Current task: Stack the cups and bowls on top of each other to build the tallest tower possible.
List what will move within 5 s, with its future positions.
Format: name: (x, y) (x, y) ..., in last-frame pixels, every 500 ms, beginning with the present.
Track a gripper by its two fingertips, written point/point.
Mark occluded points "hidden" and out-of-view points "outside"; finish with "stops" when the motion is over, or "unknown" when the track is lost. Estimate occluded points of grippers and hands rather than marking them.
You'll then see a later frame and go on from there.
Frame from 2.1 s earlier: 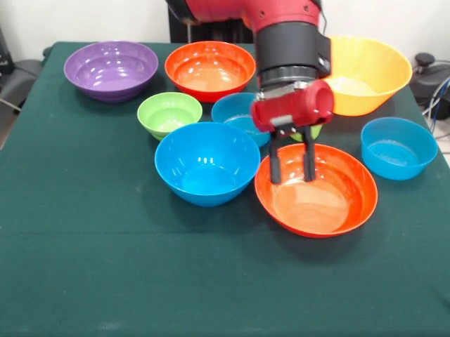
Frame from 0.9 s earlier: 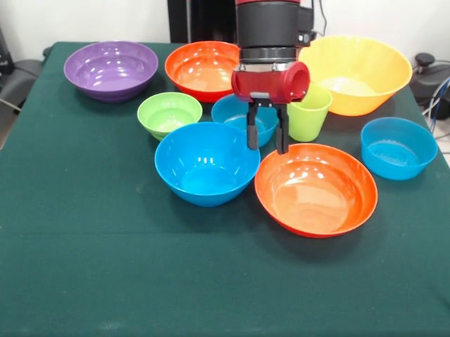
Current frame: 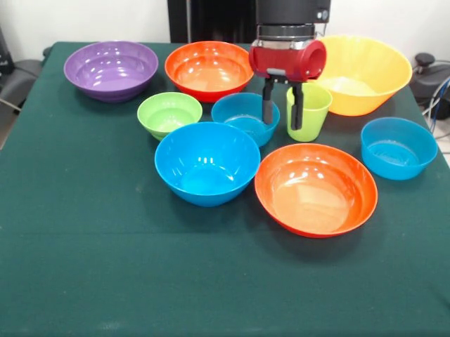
large blue bowl: (207, 164) (207, 164) (207, 164) (207, 164) (207, 166) (206, 168) (201, 174) (198, 178) stops
gripper: (294, 127)/(273, 123) (265, 145)/(247, 139) (248, 160)/(233, 152) (227, 178)/(213, 170) (204, 187)/(192, 179) (200, 203)/(188, 195) (208, 207)/(195, 198) (209, 205)/(195, 197) (205, 195)/(191, 187) (206, 196)/(192, 187) (220, 210)/(207, 198)

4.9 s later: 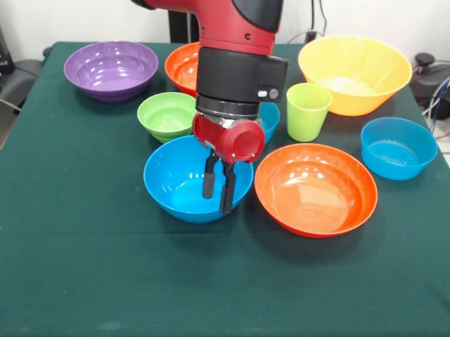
large blue bowl: (198, 178) (198, 178) (200, 178) (200, 178) (195, 178) (167, 178) (168, 181) (157, 193) (147, 206) (138, 220) (132, 233)
gripper: (220, 210)/(207, 198) (221, 212)/(208, 198) (204, 216)/(191, 201) (202, 222)/(189, 207) (201, 227)/(188, 211) (194, 228)/(188, 221) (191, 221)/(188, 217) (180, 227)/(178, 224) (166, 248)/(164, 245) (165, 263)/(163, 259) (166, 277)/(164, 274)

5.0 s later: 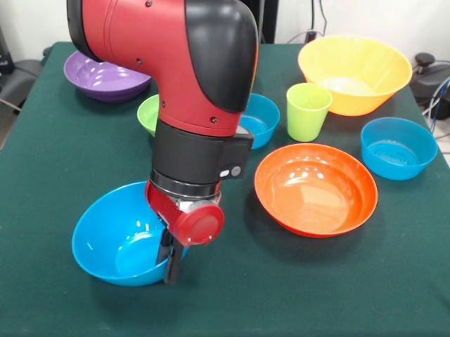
large blue bowl: (132, 233) (130, 238) (131, 238) (128, 237) (120, 237) (118, 237) (122, 239) (125, 241) (125, 238) (126, 237) (132, 235)
gripper: (166, 277)/(164, 274) (169, 281)/(166, 278) (173, 281)/(170, 278) (175, 276)/(172, 273) (165, 271)/(163, 270) (164, 271)/(163, 270) (172, 279)/(154, 261) (175, 280)/(158, 260) (177, 263)/(163, 244) (187, 244)/(174, 227) (200, 227)/(187, 211)

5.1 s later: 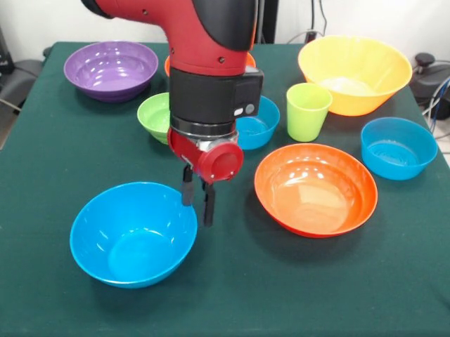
shallow orange bowl: (210, 71) (210, 71) (210, 71) (210, 71) (210, 71) (206, 66) (199, 60) (195, 57) (195, 58) (200, 60) (200, 60)
gripper: (202, 223)/(188, 208) (220, 174)/(205, 159) (212, 146)/(198, 131) (209, 125)/(196, 109) (220, 99)/(208, 83) (225, 85)/(214, 70) (225, 84)/(213, 69) (224, 81)/(213, 66) (222, 69)/(211, 54) (223, 59)/(211, 44) (221, 58)/(209, 43)

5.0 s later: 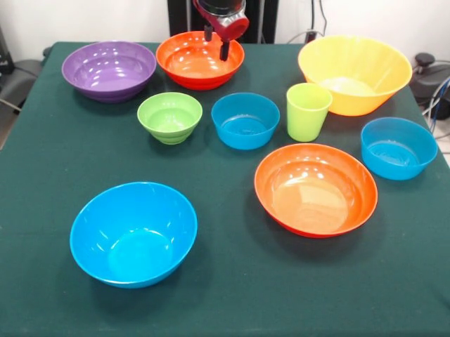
shallow orange bowl: (200, 60) (200, 60) (200, 60) (203, 60) (216, 60) (230, 62) (235, 63) stops
gripper: (221, 58)/(209, 43) (216, 59)/(205, 45) (216, 66)/(205, 53) (228, 67)/(216, 53) (243, 71)/(232, 57) (258, 74)/(246, 61) (264, 74)/(252, 61) (272, 68)/(259, 55) (297, 56)/(281, 44) (336, 66)/(320, 54) (356, 86)/(341, 74)

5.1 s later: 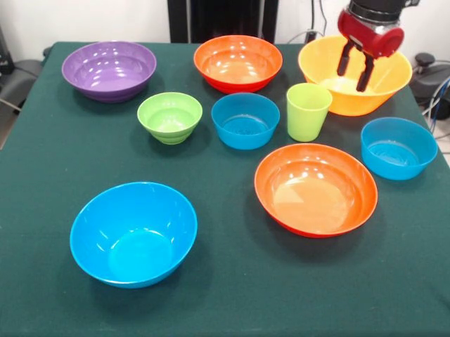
large yellow bowl: (354, 74) (354, 74) (354, 74) (354, 74) (354, 74) (354, 73) (348, 73) (332, 71) (327, 57) (322, 26) (283, 32)
gripper: (358, 89)/(344, 77) (368, 96)/(355, 84) (375, 99)/(361, 87) (375, 105)/(361, 92) (367, 108)/(354, 95) (363, 111)/(350, 99) (356, 110)/(348, 103) (346, 105)/(343, 102) (343, 73)/(343, 73) (350, 35)/(350, 35) (315, 36)/(315, 36)

